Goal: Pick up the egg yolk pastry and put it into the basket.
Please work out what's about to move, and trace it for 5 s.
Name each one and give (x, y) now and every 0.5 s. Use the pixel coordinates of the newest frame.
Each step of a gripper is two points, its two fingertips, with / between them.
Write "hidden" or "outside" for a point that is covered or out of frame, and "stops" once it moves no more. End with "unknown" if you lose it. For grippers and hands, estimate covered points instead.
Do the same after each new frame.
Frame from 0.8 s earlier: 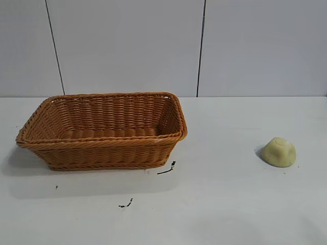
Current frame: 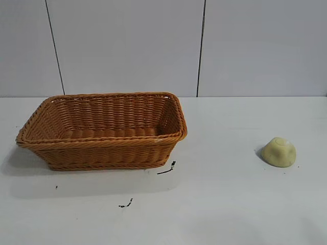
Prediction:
pale yellow egg yolk pastry: (279, 153) (279, 153) (279, 153) (279, 153) (279, 153) (279, 153) (279, 152) (277, 115) (274, 66) (210, 46) (129, 87)
black robot gripper: outside outside outside outside (260, 128)/(308, 124) (255, 151)/(301, 147) (266, 158)/(294, 151) (268, 122)/(291, 112) (265, 73)/(289, 62) (202, 53)/(225, 40) (122, 94)/(142, 80)

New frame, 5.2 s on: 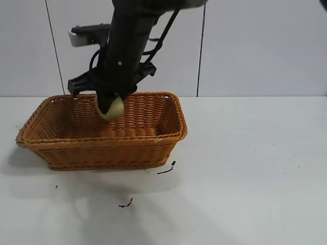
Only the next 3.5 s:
pale yellow egg yolk pastry: (110, 107) (113, 128) (112, 129) stops
black robot gripper: (104, 113)/(123, 100) (104, 130)/(124, 120) (142, 96)/(172, 89) (181, 64)/(220, 59) (240, 60)/(281, 58) (268, 43)/(317, 42) outside outside

